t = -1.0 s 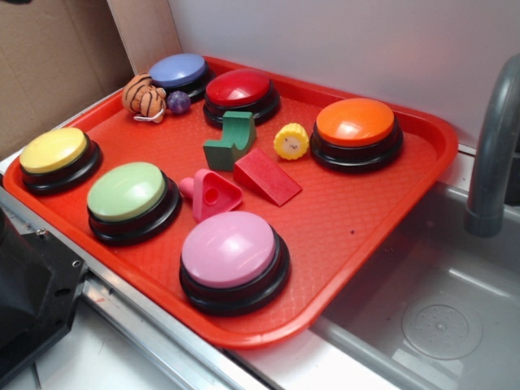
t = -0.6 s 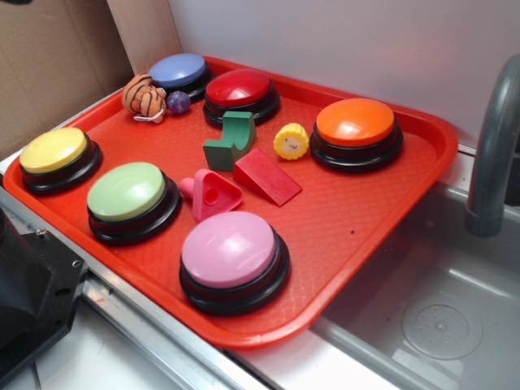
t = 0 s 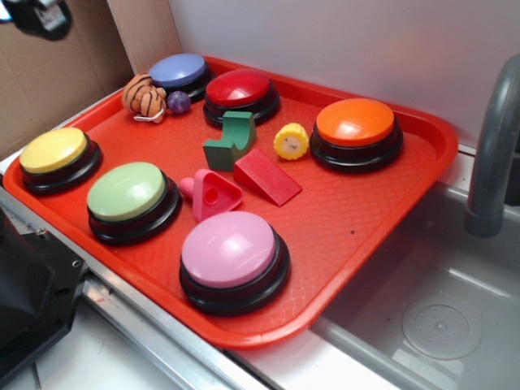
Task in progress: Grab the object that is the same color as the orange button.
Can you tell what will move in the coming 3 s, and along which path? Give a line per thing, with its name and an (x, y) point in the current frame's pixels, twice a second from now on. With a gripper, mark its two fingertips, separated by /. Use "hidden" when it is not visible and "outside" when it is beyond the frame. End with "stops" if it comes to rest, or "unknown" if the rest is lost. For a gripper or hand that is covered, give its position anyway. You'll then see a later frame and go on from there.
robot's right gripper: (19, 19)/(62, 31) (85, 53)/(129, 64) (107, 77)/(142, 82) (120, 89)/(154, 97) (138, 95)/(166, 101) (143, 98)/(163, 101) (126, 79)/(148, 78)

